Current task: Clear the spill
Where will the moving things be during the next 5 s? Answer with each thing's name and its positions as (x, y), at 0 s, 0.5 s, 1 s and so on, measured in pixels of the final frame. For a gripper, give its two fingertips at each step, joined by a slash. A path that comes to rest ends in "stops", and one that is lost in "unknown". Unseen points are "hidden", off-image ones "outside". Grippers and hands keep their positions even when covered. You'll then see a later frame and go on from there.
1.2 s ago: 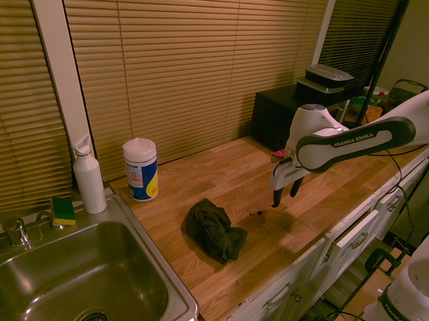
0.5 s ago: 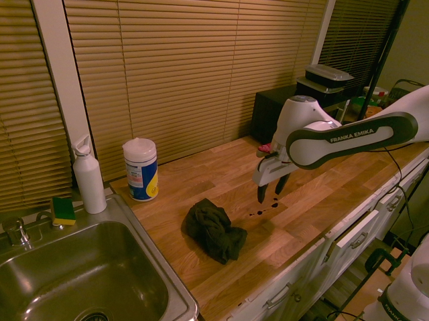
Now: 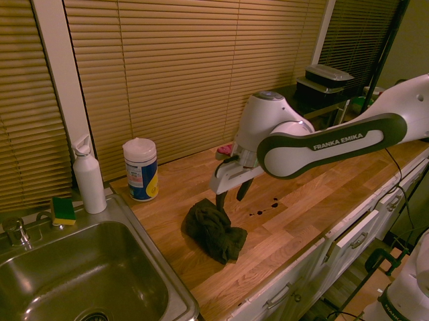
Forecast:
dark green cloth: (214, 231) (214, 231) (214, 231) (214, 231) (215, 231) (225, 225) (247, 212) (267, 201) (282, 193) (280, 195) (253, 208)
gripper: (241, 197)/(223, 206) (221, 211)/(201, 222) (222, 223)/(201, 234) (223, 226)/(202, 237) (221, 227)/(208, 234) (228, 221)/(220, 225) (252, 209)/(245, 212) (274, 198)/(267, 200) (290, 191)/(283, 192) (284, 193)/(277, 195) (256, 207)/(249, 210)

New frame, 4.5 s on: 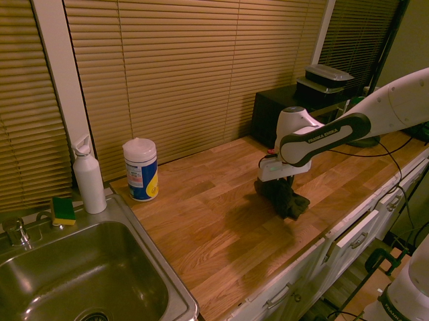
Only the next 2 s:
dark green cloth: (282, 194) (255, 207) (228, 220) (208, 229) (202, 232)
gripper: (286, 192)/(279, 194) (258, 206)/(251, 209) (229, 216)/(221, 220) (207, 226)/(199, 231) (203, 226)/(196, 230)

